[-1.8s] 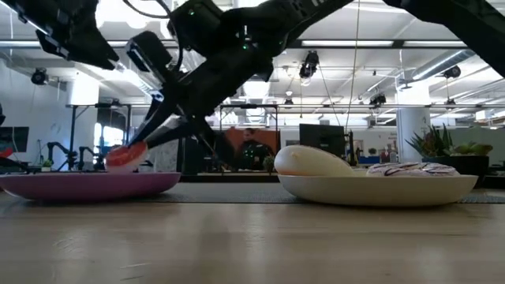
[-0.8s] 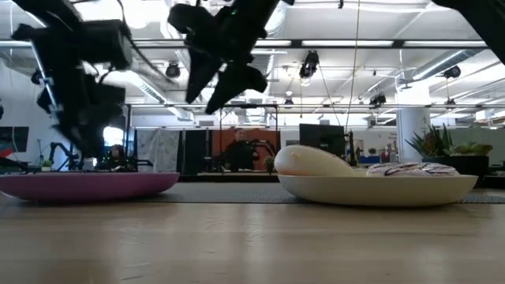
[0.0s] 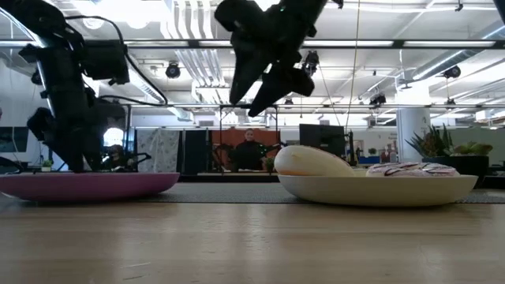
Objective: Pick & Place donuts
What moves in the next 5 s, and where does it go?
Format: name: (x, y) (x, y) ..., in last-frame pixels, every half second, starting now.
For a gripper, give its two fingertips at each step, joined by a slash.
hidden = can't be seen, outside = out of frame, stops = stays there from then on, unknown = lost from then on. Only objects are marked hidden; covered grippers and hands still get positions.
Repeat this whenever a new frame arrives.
red-frosted donut: hidden hidden hidden hidden (172, 91) (190, 51) (212, 40) (211, 40) (211, 49) (181, 70) (116, 115)
robot's left gripper: (81, 167)/(94, 165) (50, 164)/(63, 163) (45, 181)/(58, 180) (77, 178)/(78, 178) (167, 96)/(167, 96) (184, 53)/(184, 53) (207, 41)/(207, 41) (206, 41)/(206, 41) (191, 60)/(198, 55) (132, 78)/(142, 69) (96, 76)/(108, 63)
robot's right gripper: (233, 106)/(249, 117) (230, 99)/(245, 112) (227, 98)/(243, 111) (227, 98)/(242, 111) (210, 58)/(224, 73) (200, 33)/(213, 44) (202, 36)/(214, 46) (209, 46)/(212, 47) (214, 53)/(215, 53) (193, 77)/(193, 77) (104, 122)/(104, 122)

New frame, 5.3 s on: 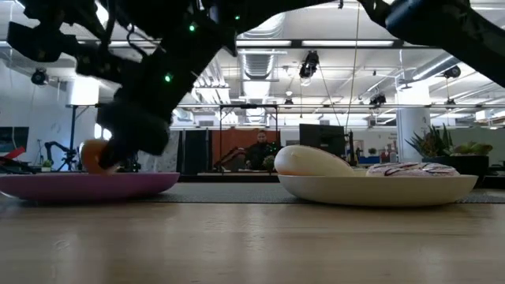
red-frosted donut: (99, 159) (85, 164) (72, 170) hidden hidden hidden hidden hidden hidden hidden hidden
robot's left gripper: (96, 61)/(106, 45) (94, 58)/(103, 42) (94, 58)/(103, 42) (94, 58)/(104, 42) (99, 57)/(106, 42) (101, 57)/(109, 43) (100, 61)/(107, 47) (140, 38)/(146, 22) (159, 45)/(165, 28) (153, 60)/(160, 46) (148, 70)/(156, 58)
robot's right gripper: (104, 160)/(104, 160) (106, 168)/(106, 168) (89, 178)/(93, 167) (104, 163)/(111, 152) (129, 76)/(140, 79) (218, 84)/(228, 88) (332, 34)/(343, 47) (358, 19)/(358, 39) (393, 45)/(387, 63) (394, 61)/(391, 77) (393, 62)/(390, 77)

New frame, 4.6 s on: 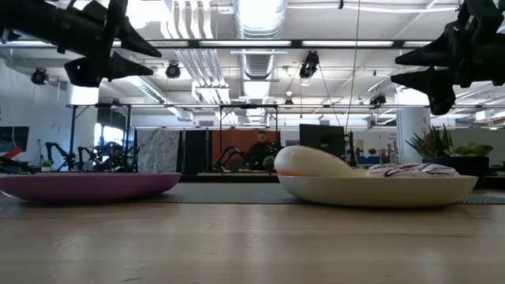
robot's left gripper: (150, 65)/(157, 52) (148, 69)/(156, 57) (148, 69)/(156, 57) (148, 69)/(156, 57) (141, 56)/(147, 41) (128, 41)/(132, 25) (116, 49)/(118, 32) (128, 55)/(127, 44) (132, 84)/(127, 77) (123, 78)/(112, 69) (123, 77)/(112, 65)
robot's right gripper: (394, 63)/(391, 78) (390, 65)/(389, 79) (385, 76)/(386, 88) (384, 77)/(386, 89) (393, 72)/(387, 82) (393, 80)/(387, 88) stops

